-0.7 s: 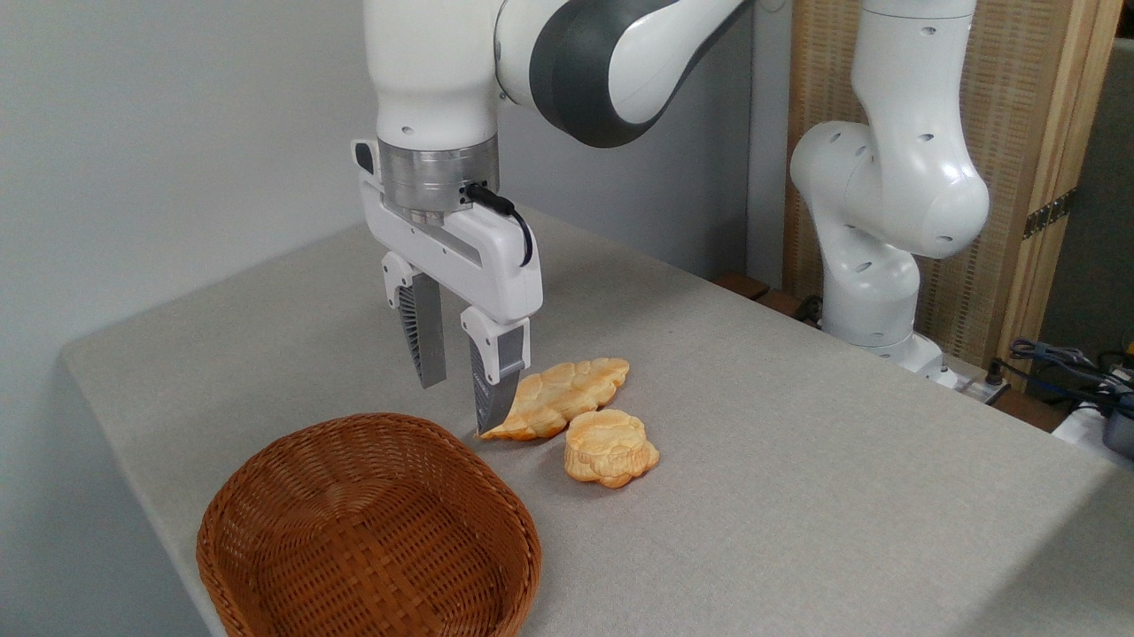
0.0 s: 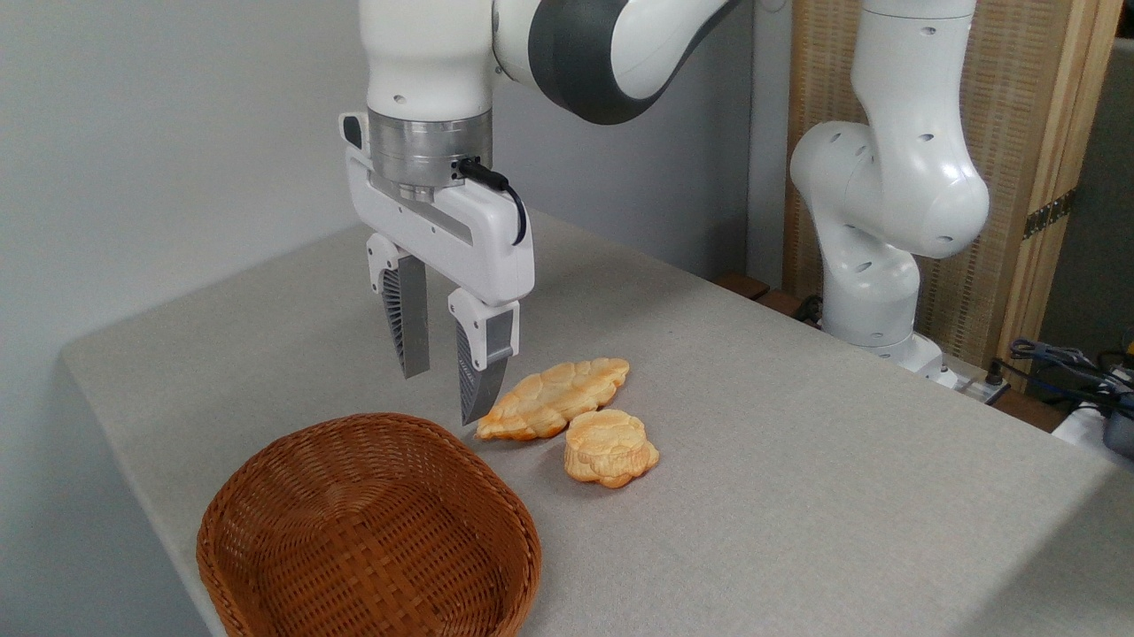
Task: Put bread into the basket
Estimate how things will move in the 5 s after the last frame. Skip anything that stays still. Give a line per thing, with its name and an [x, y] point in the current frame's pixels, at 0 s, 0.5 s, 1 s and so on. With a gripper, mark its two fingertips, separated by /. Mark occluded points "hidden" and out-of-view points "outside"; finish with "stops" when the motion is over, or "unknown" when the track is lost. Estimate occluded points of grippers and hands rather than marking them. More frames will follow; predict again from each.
round golden bread roll: [610, 448] [610, 448] [610, 448] [610, 448] [610, 448] [610, 448] [607, 447] [603, 446] [601, 447] [585, 437] [517, 435]
white gripper with grey fingers: [416, 373]/[473, 421] [419, 374]/[475, 422] [421, 375]/[478, 423] [435, 373]/[493, 420] [487, 389]/[544, 437] [575, 411]/[629, 460] [589, 418]/[640, 468] [584, 423]/[631, 473] [583, 430]/[622, 472] [569, 421]/[600, 455] [504, 410]/[534, 450]

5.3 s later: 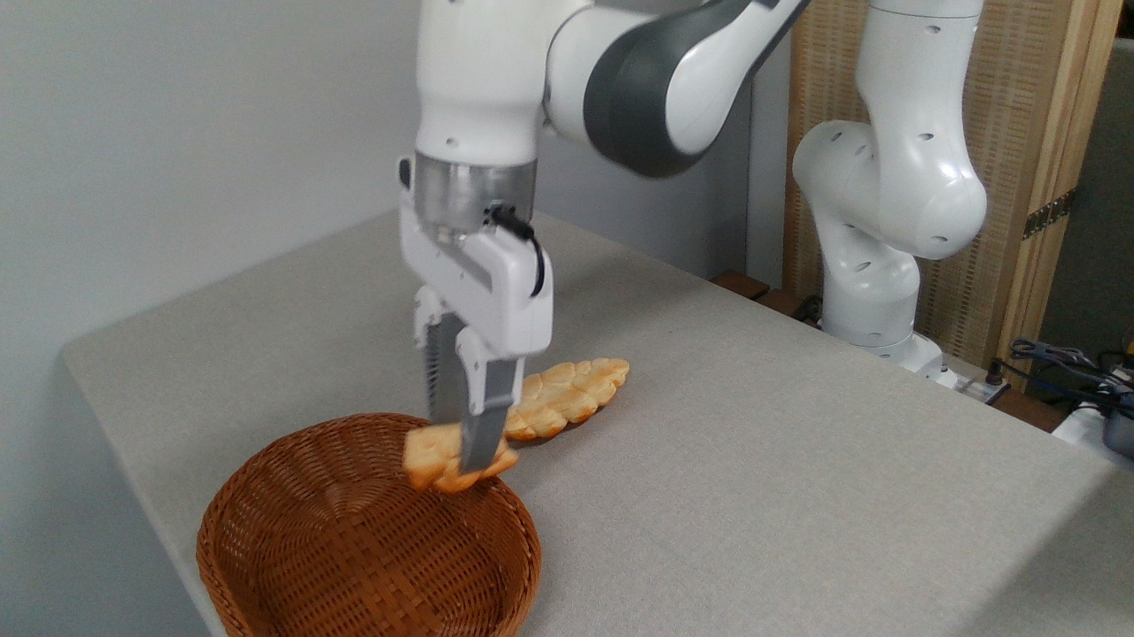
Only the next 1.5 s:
round golden bread roll: [455, 457] [417, 512] [413, 540] [411, 547]
white gripper with grey fingers: [443, 425]/[475, 471] [399, 478]/[440, 527] [387, 478]/[438, 531] [367, 446]/[427, 497]

